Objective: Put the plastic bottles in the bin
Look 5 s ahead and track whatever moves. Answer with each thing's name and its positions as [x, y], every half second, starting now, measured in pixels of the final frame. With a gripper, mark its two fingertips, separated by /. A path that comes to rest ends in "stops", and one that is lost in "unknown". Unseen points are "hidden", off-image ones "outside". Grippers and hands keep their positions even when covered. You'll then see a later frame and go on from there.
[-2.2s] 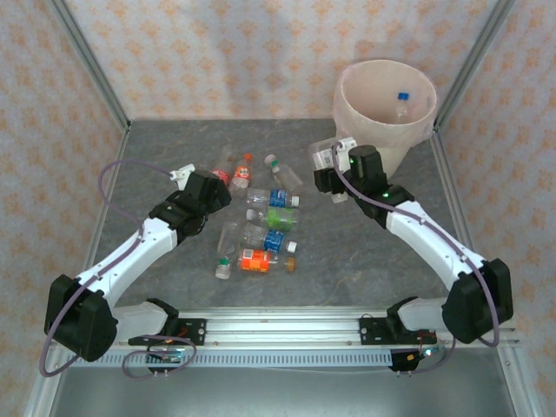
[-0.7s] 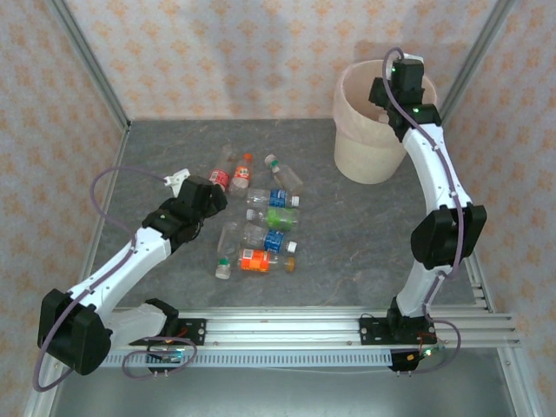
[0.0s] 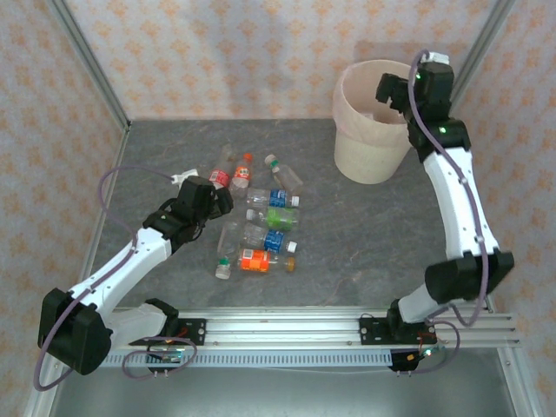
clear bottle with green neck band: [227, 248] [227, 248] [226, 248] [226, 247] [239, 229] [262, 198] [285, 167] [291, 168] [299, 167] [322, 157] [387, 84]
robot's left gripper: [192, 205]/[223, 195] [207, 213]/[237, 205] [206, 246]/[234, 242] [214, 252]/[235, 250] [211, 236]/[229, 234] [235, 195]/[252, 198] [279, 171]/[294, 183] [285, 173]/[299, 185] [291, 175]/[304, 187] [278, 175]/[300, 195] [214, 184]/[247, 184]
robot's right gripper: [390, 81]/[427, 90] [375, 141]/[404, 144] [366, 160]/[389, 166] [385, 174]/[408, 192] [362, 177]/[382, 193] [321, 155]/[332, 167] [293, 164]/[306, 168] [288, 165]/[302, 167] [290, 162]/[297, 163] [326, 144]/[336, 148] [391, 61]/[408, 69]

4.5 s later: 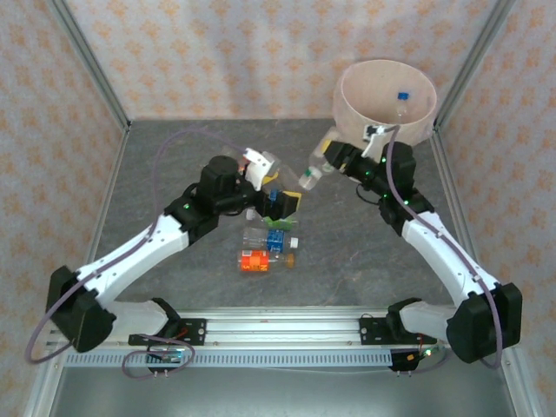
clear bottle with green neck band: [322, 157] [387, 84] [398, 83] [395, 101] [392, 118] stops
red-label cola bottle: [221, 175] [221, 175] [221, 175] [221, 175] [221, 175] [221, 175] [219, 175] [217, 175] [215, 175] [231, 146] [273, 144]
robot's left gripper: [279, 174]/[300, 195] [215, 183]/[248, 184] [192, 195]/[226, 188] [183, 198]/[217, 189] [182, 202]/[214, 192] [187, 185]/[218, 177] [191, 193]/[218, 192] [201, 204]/[218, 205] [205, 204]/[213, 204] [216, 186]/[225, 187] [263, 186]/[270, 188]
robot's right gripper: [325, 145]/[335, 148] [390, 62]/[407, 70] [394, 48]/[416, 58] [391, 50]/[423, 64] [387, 85]/[420, 97] [369, 132]/[394, 139] [369, 144]/[392, 151] [369, 144]/[392, 151] [369, 145]/[392, 152] [340, 161]/[361, 167] [324, 155]/[338, 158]

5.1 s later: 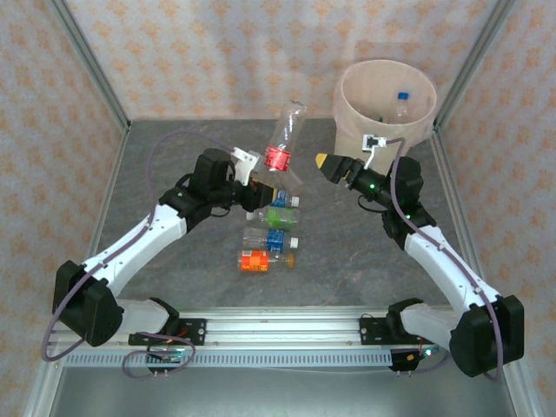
red-label cola bottle: [282, 145] [312, 164] [316, 166] [332, 157] [374, 109] [406, 76] [412, 80] [409, 105] [413, 109] stops
robot's left gripper: [269, 188]/[275, 191] [292, 206]/[296, 211] [292, 206]/[296, 212] [269, 194]/[290, 213] [214, 180]/[248, 185] [202, 182]/[237, 183] [198, 188]/[232, 188] [192, 190]/[227, 189] [193, 195]/[226, 192] [197, 192]/[229, 185] [191, 199]/[222, 189]
robot's right gripper: [319, 157]/[332, 158] [306, 142]/[318, 143] [311, 140]/[318, 141] [326, 131]/[338, 131] [376, 81]/[392, 85] [422, 38]/[440, 46] [419, 62]/[437, 67] [416, 55]/[453, 65] [367, 74]/[405, 78] [309, 135]/[337, 125] [280, 164]/[303, 151]

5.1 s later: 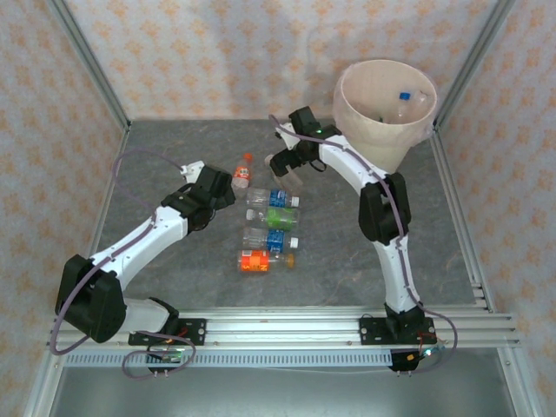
clear bottle with green neck band: [285, 175] [287, 175] [297, 152] [325, 102] [373, 56] [395, 38] [381, 66] [371, 114] stops
robot's left gripper: [190, 199]/[221, 189] [190, 201]/[221, 191] [192, 202]/[223, 192] [201, 199]/[230, 188] [214, 184]/[240, 175] [218, 184]/[243, 176] [212, 185]/[238, 177] [211, 190]/[238, 181] [205, 194]/[235, 186] [214, 175]/[244, 169] [221, 179]/[247, 176]
robot's right gripper: [277, 168]/[299, 154] [278, 180]/[297, 168] [290, 174]/[303, 165] [311, 119]/[328, 111] [365, 67]/[385, 65] [384, 40]/[400, 46] [366, 54]/[389, 65] [365, 55]/[395, 68] [381, 81]/[414, 93] [382, 125]/[411, 135] [378, 135]/[406, 145]

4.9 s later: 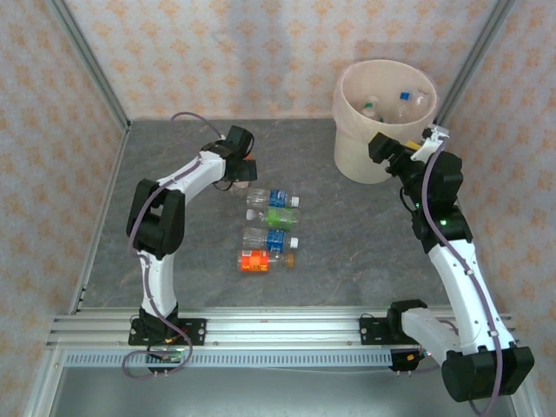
small bottle with bright orange cap: [242, 174] [242, 172] [258, 167] [273, 162] [289, 161] [306, 172] [307, 162] [326, 144] [368, 92] [389, 76] [387, 109]
robot's left gripper: [220, 176]/[247, 173] [228, 186]/[250, 186] [227, 180]/[243, 181] [241, 162]/[258, 164] [284, 172]/[296, 177] [302, 183]/[310, 191] [297, 175]/[307, 182] [278, 174]/[300, 187] [221, 176]/[253, 178] [199, 184]/[232, 181] [197, 185]/[231, 181]
robot's right gripper: [379, 133]/[407, 143] [377, 136]/[404, 146] [373, 139]/[399, 150] [340, 149]/[364, 154] [307, 157]/[328, 157] [296, 148]/[313, 150] [298, 155]/[309, 155] [326, 131]/[339, 134] [371, 73]/[387, 77] [394, 50]/[411, 53] [392, 59]/[425, 60]

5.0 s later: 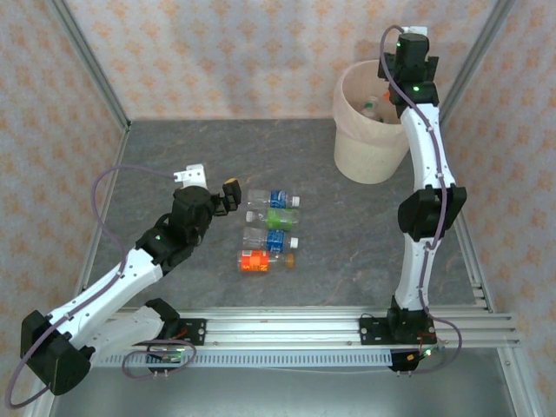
blue-label bottle with white cap: [274, 199] [274, 199] [274, 199] [274, 199] [274, 199] [274, 198] [277, 192] [289, 184] [295, 168] [339, 112] [390, 66]
robot's left gripper: [197, 185]/[231, 181] [199, 190]/[232, 186] [204, 194]/[236, 187] [191, 203]/[221, 188] [191, 205]/[219, 189] [191, 208]/[219, 192] [192, 209]/[220, 194] [193, 210]/[222, 195] [201, 209]/[230, 196] [213, 196]/[241, 188] [229, 195]/[257, 195]
robot's right gripper: [392, 58]/[424, 60] [404, 58]/[443, 62] [367, 111]/[402, 111] [299, 172]/[322, 152] [279, 182]/[296, 161] [264, 196]/[277, 175] [266, 195]/[279, 178] [273, 191]/[290, 175] [281, 163]/[294, 154] [321, 95]/[338, 89] [391, 36]/[410, 39]

